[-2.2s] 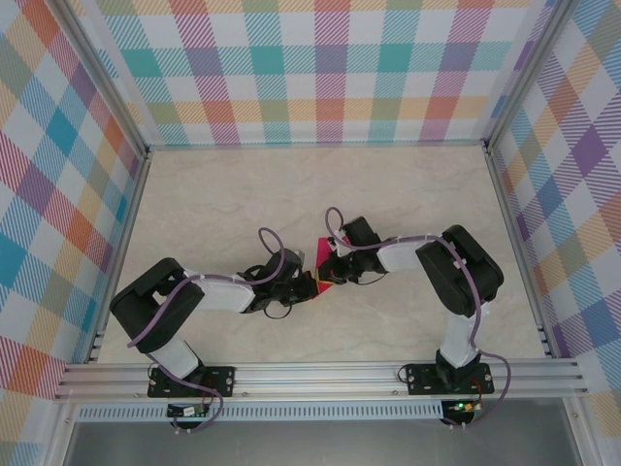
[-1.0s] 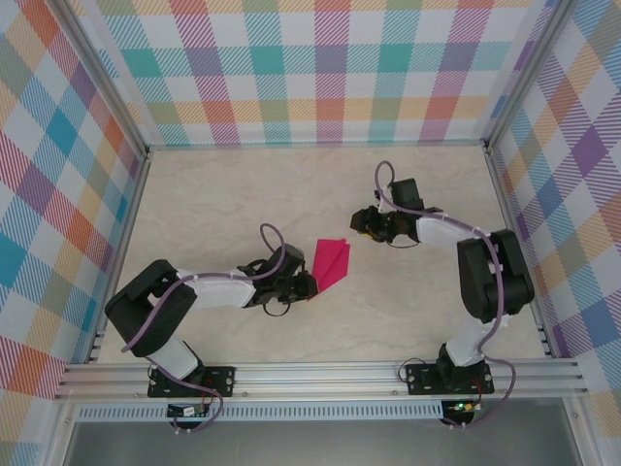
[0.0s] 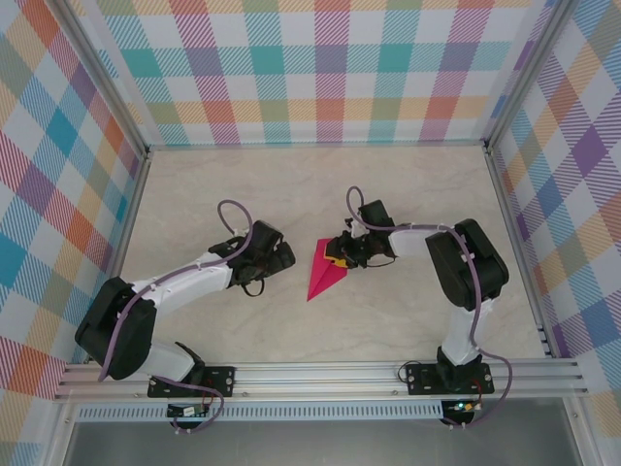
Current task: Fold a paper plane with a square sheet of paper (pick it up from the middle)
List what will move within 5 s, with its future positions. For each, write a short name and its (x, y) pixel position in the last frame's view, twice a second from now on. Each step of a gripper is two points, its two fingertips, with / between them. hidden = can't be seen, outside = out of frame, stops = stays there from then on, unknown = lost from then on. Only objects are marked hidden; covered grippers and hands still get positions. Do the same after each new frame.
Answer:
pink folded paper: (329, 265) (321, 248) (315, 233) (315, 229) (314, 225) (306, 226) (287, 236) (268, 246) (283, 255) stops
robot's left gripper: (254, 271)/(285, 257) (266, 272)/(292, 255) (292, 253)/(307, 233) (301, 244)/(306, 231) (302, 232)/(303, 227) (301, 231)/(301, 231) (275, 231)/(275, 231) (250, 249)/(250, 249) (283, 260)/(296, 260) (248, 242)/(274, 231) (206, 278)/(233, 259)
robot's right gripper: (324, 256)/(330, 260) (322, 254)/(322, 254) (315, 223)/(315, 223) (313, 214)/(313, 215) (313, 214)/(313, 214) (313, 217)/(315, 221) (326, 219)/(345, 230) (340, 228)/(363, 239) (345, 232)/(369, 244) (310, 255)/(334, 261) (264, 274)/(276, 275)

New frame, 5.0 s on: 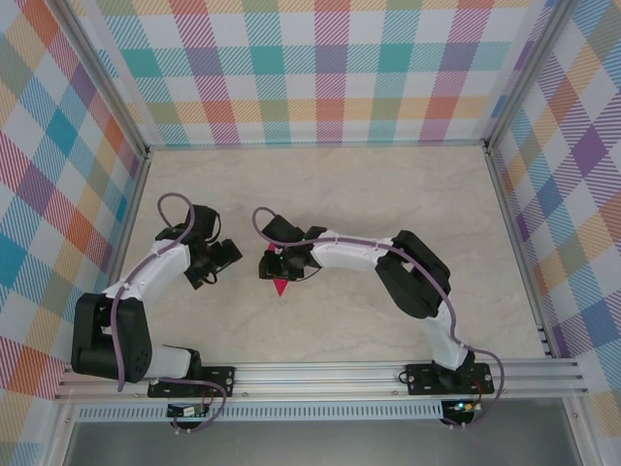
pink folded paper: (283, 255) (287, 260) (297, 272) (300, 276) (300, 276) (300, 276) (301, 276) (302, 277) (302, 277) (305, 276) (303, 270)
robot's left gripper: (206, 278)/(233, 259) (212, 276)/(238, 258) (224, 274)/(248, 256) (240, 287)/(261, 268) (247, 289)/(267, 270) (264, 288)/(280, 275) (279, 288)/(293, 277) (284, 288)/(297, 277) (289, 285)/(299, 276) (297, 276)/(300, 274) (294, 275)/(294, 275)
robot's right gripper: (265, 274)/(276, 275) (276, 286)/(287, 283) (306, 286)/(320, 280) (302, 278)/(312, 279) (297, 287)/(307, 288) (303, 286)/(313, 287) (306, 285)/(314, 289) (306, 285)/(314, 289) (307, 284)/(314, 288) (307, 284)/(314, 288) (306, 274)/(327, 268)

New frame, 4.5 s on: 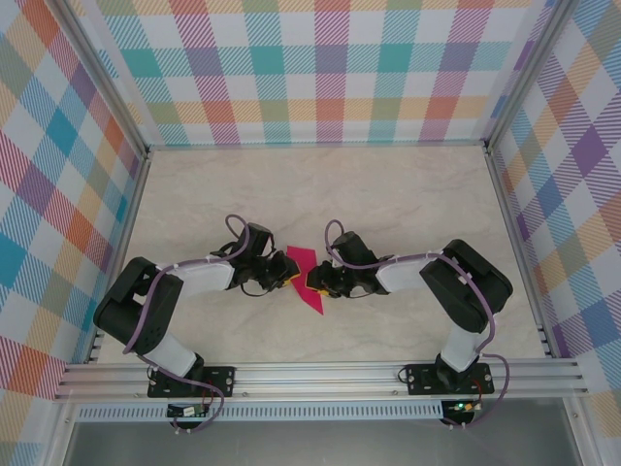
pink folded paper: (305, 276) (303, 270) (302, 266) (302, 267) (302, 267) (300, 268) (296, 270) (293, 272) (293, 274) (295, 276) (297, 277)
robot's left gripper: (297, 276)/(300, 274) (294, 276)/(294, 276) (297, 262)/(297, 262) (296, 265)/(296, 265) (295, 267)/(295, 267) (295, 267)/(295, 267) (295, 267)/(295, 267) (253, 257)/(266, 242) (254, 274)/(266, 259) (268, 276)/(277, 266) (281, 276)/(286, 271)
robot's right gripper: (307, 284)/(314, 288) (306, 274)/(328, 268) (307, 291)/(320, 271) (305, 279)/(310, 269) (303, 274)/(309, 264) (303, 280)/(308, 271) (305, 276)/(306, 272) (300, 279)/(300, 279) (298, 282)/(299, 282) (299, 287)/(300, 287) (300, 288)/(301, 288)

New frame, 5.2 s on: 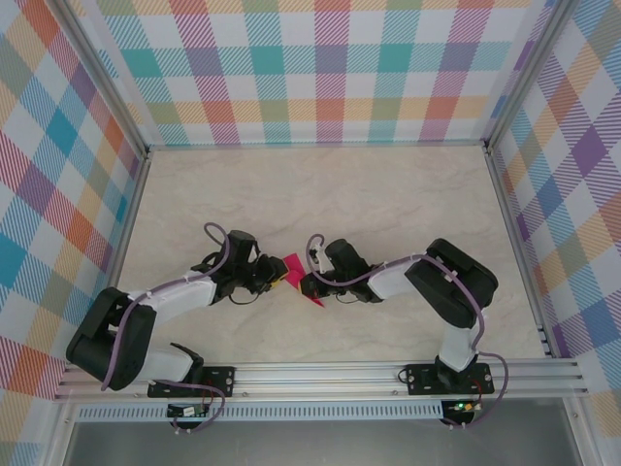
robot's left gripper: (283, 277)/(288, 272) (290, 276)/(291, 275) (293, 278)/(293, 278) (295, 274)/(295, 274) (295, 274)/(295, 274) (296, 274)/(296, 274) (296, 274)/(296, 274) (296, 274)/(297, 273) (295, 269)/(298, 267) (303, 279)/(304, 279) (304, 284)/(304, 284)

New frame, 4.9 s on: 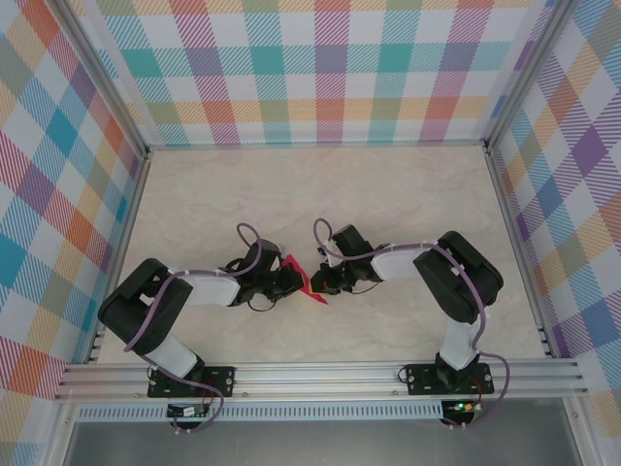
robot's right gripper: (310, 291)/(310, 291) (310, 290)/(315, 290) (314, 291)/(317, 291) (317, 297)/(319, 297) (317, 297)/(321, 297) (322, 301)/(325, 301) (323, 302)/(326, 302) (321, 299)/(325, 299) (317, 298)/(320, 298) (316, 303)/(316, 303) (316, 303)/(318, 302)

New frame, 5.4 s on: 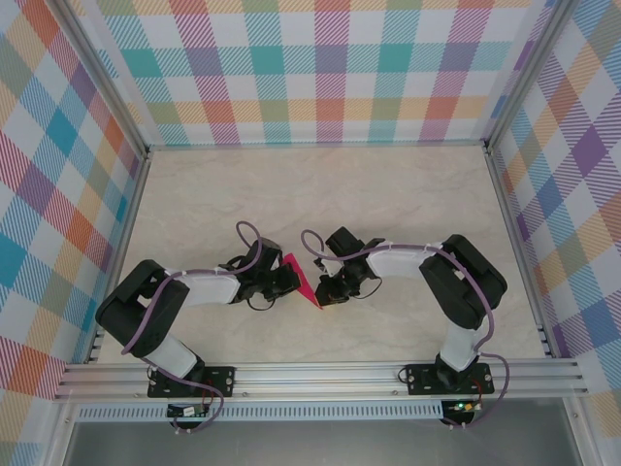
robot's right gripper: (319, 305)/(321, 305) (319, 306)/(321, 305) (321, 308)/(322, 308) (315, 297)/(319, 296) (305, 302)/(307, 301) (312, 307)/(313, 306) (328, 319)/(329, 319) (310, 294)/(311, 294) stops

